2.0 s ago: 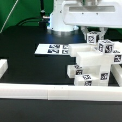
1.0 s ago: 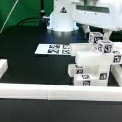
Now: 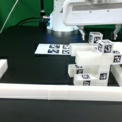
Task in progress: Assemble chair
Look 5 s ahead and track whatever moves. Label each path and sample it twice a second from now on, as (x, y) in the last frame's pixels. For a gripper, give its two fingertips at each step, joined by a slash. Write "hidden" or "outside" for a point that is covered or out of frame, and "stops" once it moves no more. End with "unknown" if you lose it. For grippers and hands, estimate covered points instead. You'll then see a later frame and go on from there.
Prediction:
white tagged cube nut: (96, 38) (95, 38) (95, 38) (95, 38) (96, 38) (97, 38) (98, 38) (99, 39) (100, 39) stops
gripper: (88, 40)/(111, 39) (86, 42)/(104, 39) (90, 41)/(99, 40) (90, 41)/(99, 41) (91, 40)/(100, 41) (93, 40)/(100, 42) (95, 40)/(101, 42) (96, 39)/(103, 42) (93, 38)/(111, 42) (91, 39)/(113, 40) (90, 40)/(112, 39)

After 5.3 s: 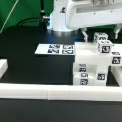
white tagged cube nut: (101, 39) (100, 39) (100, 39) (100, 39) (100, 39) (101, 39) (103, 39) stops
gripper: (90, 41)/(111, 38) (95, 41)/(104, 39) (95, 40)/(105, 40) (96, 40)/(105, 40) (97, 39)/(105, 41) (99, 39)/(105, 41) (98, 38)/(108, 42) (93, 38)/(112, 42) (93, 39)/(115, 40) (92, 41)/(114, 39) (97, 41)/(109, 39)

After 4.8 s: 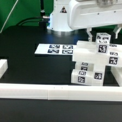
white tagged cube nut: (103, 39) (103, 39) (103, 39) (103, 39) (107, 39) (109, 39) (109, 39) (109, 39) (109, 39) (110, 39) (110, 39)
white chair assembly: (99, 61) (99, 61) (98, 60) (98, 60) (97, 59) stops
gripper: (94, 41)/(111, 39) (98, 40)/(107, 39) (98, 40)/(108, 40) (99, 39)/(109, 40) (104, 39)/(112, 41) (102, 38)/(115, 42) (99, 38)/(120, 41) (99, 39)/(121, 39) (99, 40)/(119, 38) (105, 40)/(115, 39) (106, 40)/(115, 39)

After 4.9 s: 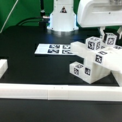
white chair assembly: (97, 59) (98, 58) (99, 58) (101, 58) (101, 59) (100, 58) (100, 58) stops
gripper: (106, 40)/(115, 39) (106, 39)/(116, 40) (107, 38)/(116, 40) (108, 38)/(117, 40) (109, 38)/(115, 40) (109, 37)/(112, 40) (107, 37)/(116, 41) (102, 38)/(120, 41) (100, 37)/outside (100, 38)/(121, 36) (106, 38)/(116, 37)

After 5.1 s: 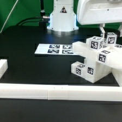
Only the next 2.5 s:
white chair assembly: (99, 58) (99, 58) (99, 58) (100, 57) (101, 56) (102, 56)
gripper: (107, 38)/(116, 37) (105, 38)/(114, 37) (105, 38)/(115, 38) (107, 37)/(115, 38) (108, 37)/(114, 39) (110, 36)/(114, 39)

